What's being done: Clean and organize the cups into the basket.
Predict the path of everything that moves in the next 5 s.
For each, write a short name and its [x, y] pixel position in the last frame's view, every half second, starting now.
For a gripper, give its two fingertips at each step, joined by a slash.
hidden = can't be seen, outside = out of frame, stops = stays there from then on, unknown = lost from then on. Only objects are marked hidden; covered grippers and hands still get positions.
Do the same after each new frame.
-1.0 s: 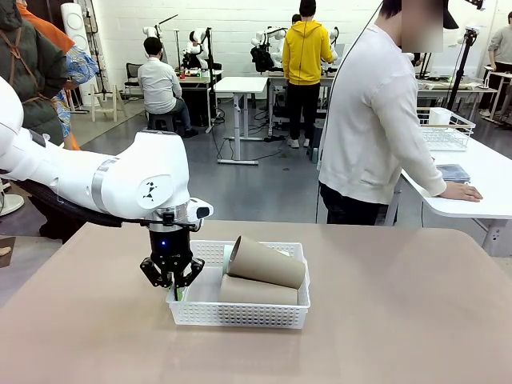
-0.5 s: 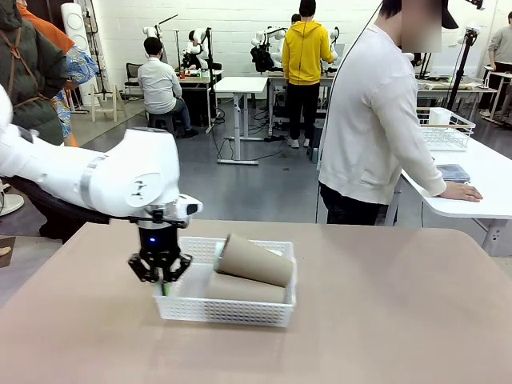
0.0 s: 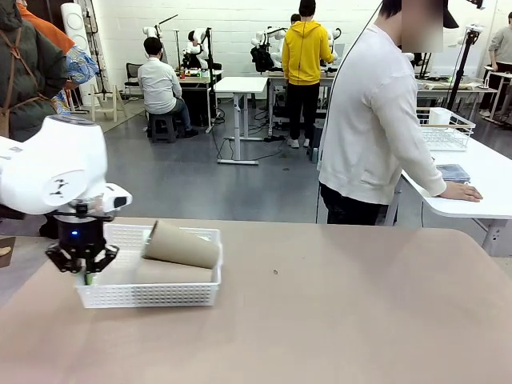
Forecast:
white plastic basket: [150, 266] [112, 270] [105, 271] stops
brown cup: [180, 245] [142, 248] [132, 249] stops
brown cup: [172, 275] [130, 279] [119, 281] stops
pale mint cup: [175, 246] [142, 251] [136, 253] stops
robot's left gripper: [89, 283]/[84, 283] [48, 287]/[43, 287] [43, 281]/[30, 279] [50, 277]/[24, 274] [57, 277]/[16, 272] [54, 271]/[10, 268] [48, 253]/outside stops

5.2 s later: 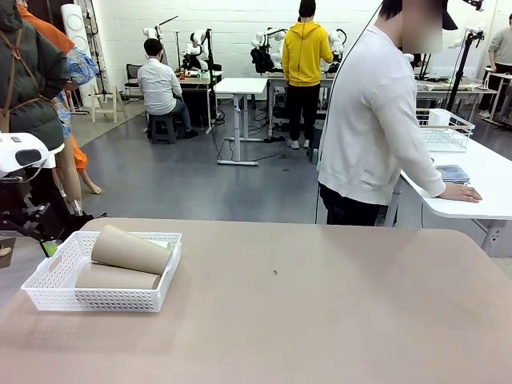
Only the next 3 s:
robot's left gripper: [49, 252]/outside [49, 252]/outside [13, 226]/outside outside outside outside outside

